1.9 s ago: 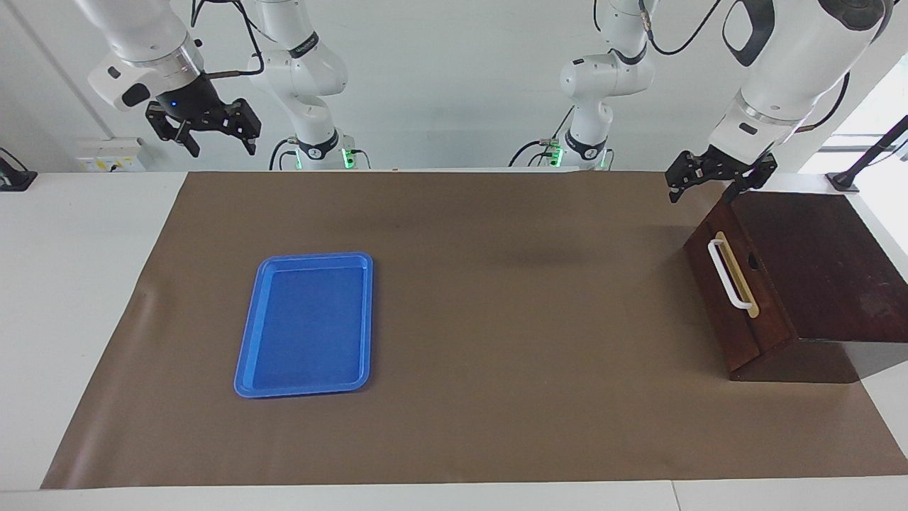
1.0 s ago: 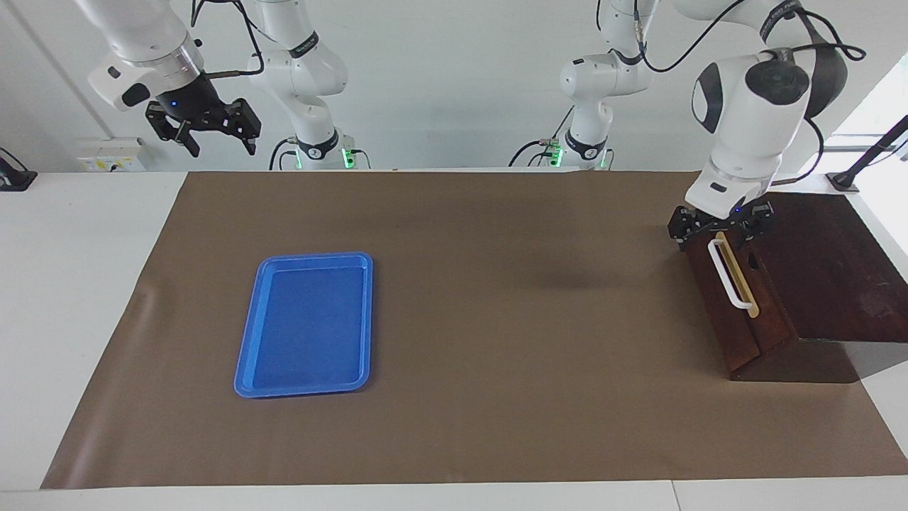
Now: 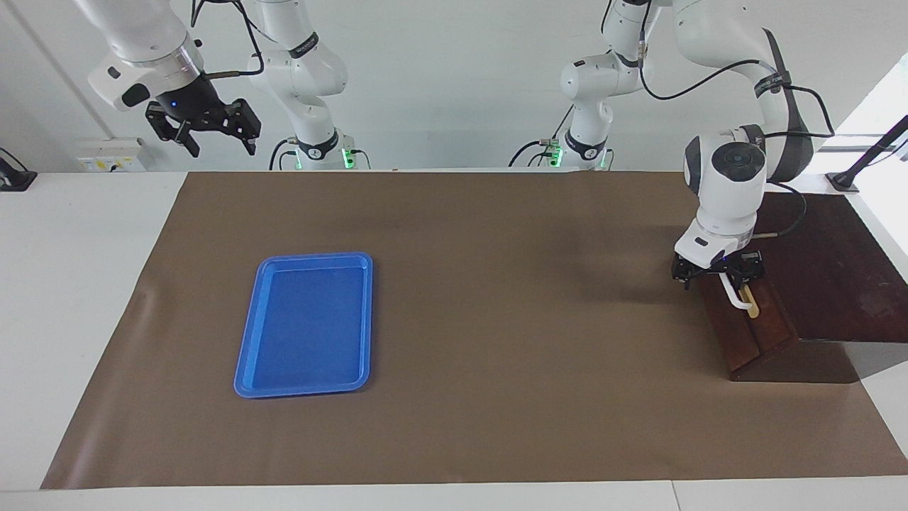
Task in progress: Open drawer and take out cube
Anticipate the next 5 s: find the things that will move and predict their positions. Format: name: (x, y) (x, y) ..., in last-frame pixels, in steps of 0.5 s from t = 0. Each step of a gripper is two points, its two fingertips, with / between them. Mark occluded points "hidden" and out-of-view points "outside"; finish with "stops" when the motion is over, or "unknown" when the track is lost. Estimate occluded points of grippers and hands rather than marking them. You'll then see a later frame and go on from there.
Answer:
wooden drawer with white handle: (789, 280) (759, 279) (730, 278) (717, 278) stops
yellow cube: hidden hidden (714, 261) (714, 261) (714, 261) (714, 261) (714, 261) (714, 261) (714, 262) (707, 258) (665, 252)
robot's left gripper: (690, 287)/(737, 286) (651, 296)/(694, 290) (613, 293)/(656, 287) (615, 283)/(658, 274) (694, 270)/(730, 247) (733, 278)/(739, 243) (725, 276)/(726, 242) (726, 280)/(724, 246) (723, 279)/(720, 254) (724, 269)/(722, 247) (678, 264)/(670, 241)
robot's right gripper: (198, 153)/(251, 151) (199, 147)/(253, 144) (201, 160)/(253, 142) (212, 183)/(251, 150) (242, 200)/(267, 161) (292, 213)/(304, 172) (345, 244)/(343, 206) (366, 265)/(364, 228) (392, 265)/(393, 228) (422, 258)/(425, 220) (439, 255)/(443, 217)

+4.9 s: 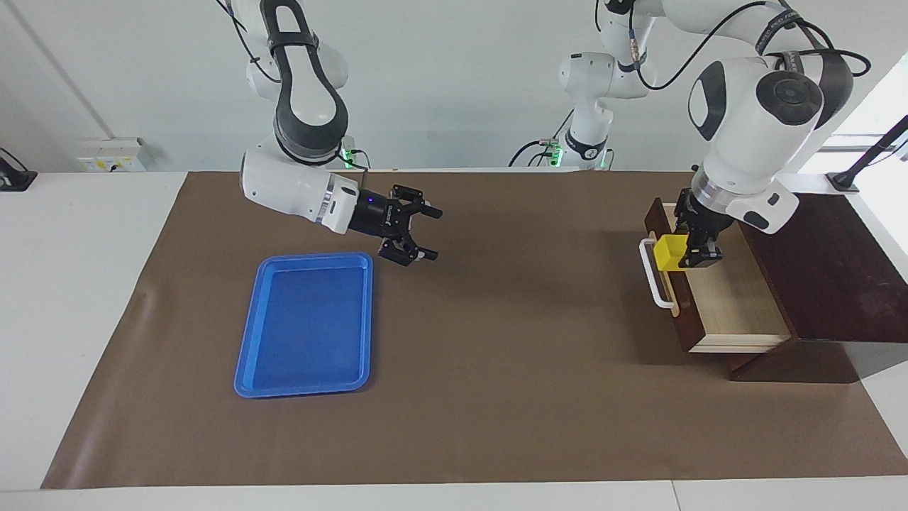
yellow cube: (672, 253) (600, 247) (559, 240) (542, 236) (536, 232) (532, 229) (528, 226) stops
robot's left gripper: (685, 264)/(678, 241) (607, 258)/(599, 236) (563, 251)/(556, 230) (552, 246)/(545, 225) (546, 242)/(540, 222) (542, 239)/(536, 219) (538, 238)/(533, 218) stops
robot's right gripper: (438, 255)/(442, 217) (456, 250)/(458, 213) (487, 234)/(484, 200) (501, 230)/(494, 198) (508, 233)/(501, 202) (520, 246)/(512, 214) (526, 247)/(518, 215) (530, 244)/(523, 215) stops

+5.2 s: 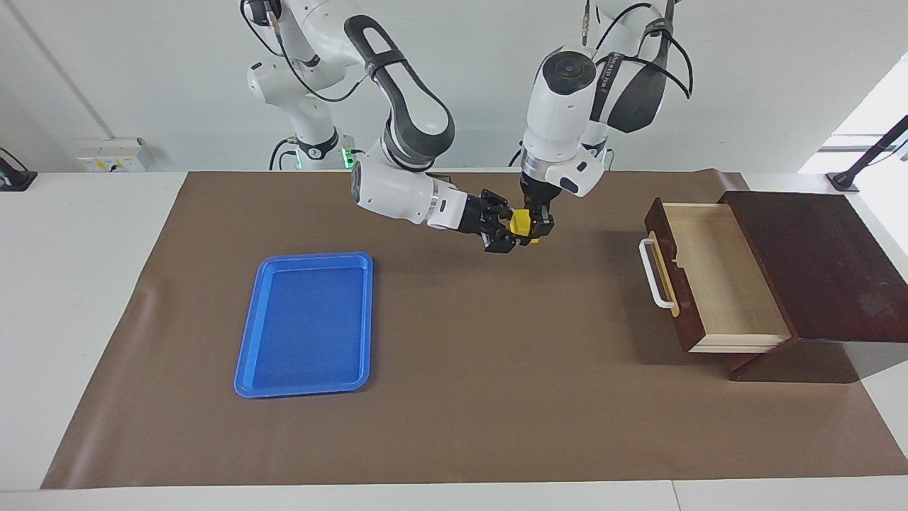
wooden drawer with white handle: (717, 278) (717, 278) (717, 278) (717, 278) (727, 278) (766, 278) (790, 279) stops
yellow cube: (524, 224) (524, 224) (525, 225) (511, 233) (455, 258) (387, 288) (346, 308) (334, 322) (330, 333) stops
robot's left gripper: (534, 237)/(529, 217) (534, 237)/(529, 217) (545, 242)/(536, 211) (623, 265)/(611, 228) (666, 280)/(658, 246) (733, 279)/(725, 248) (735, 261)/(742, 231) (673, 215)/(710, 199) (665, 207)/(708, 198) (655, 202)/(700, 196) (656, 196)/(702, 193)
robot's right gripper: (530, 242)/(526, 222) (530, 241)/(526, 222) (530, 242)/(526, 223) (522, 247)/(518, 227) (459, 275)/(457, 253) (379, 308)/(384, 285) (342, 328)/(346, 307) (336, 338)/(340, 317) (333, 351)/(337, 330) (334, 352)/(338, 331) (329, 358)/(336, 322)

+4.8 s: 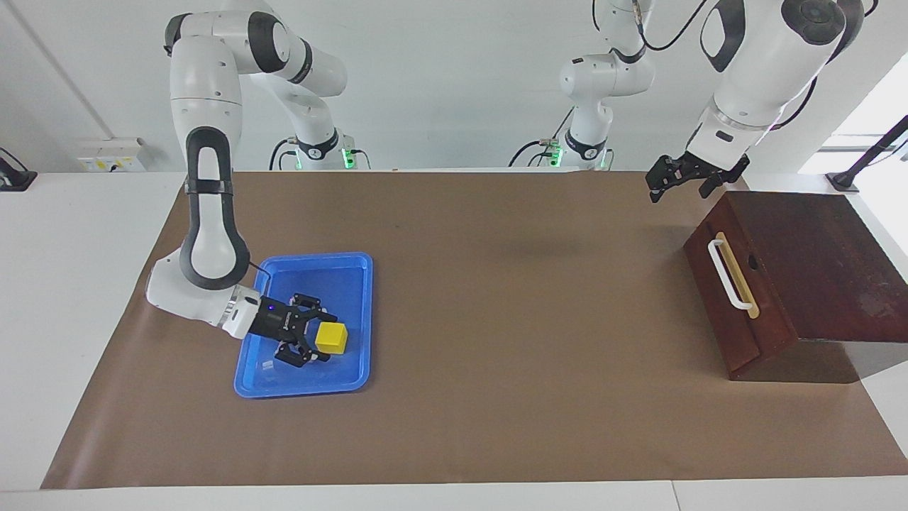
robot's right gripper: (331, 358)/(337, 324) (327, 354)/(335, 317) (311, 334)/(325, 292) (293, 288)/(318, 247) (268, 242)/(303, 206) (238, 179)/(284, 158) (208, 169)/(260, 159) (193, 153)/(247, 149) (193, 168)/(246, 166) stops

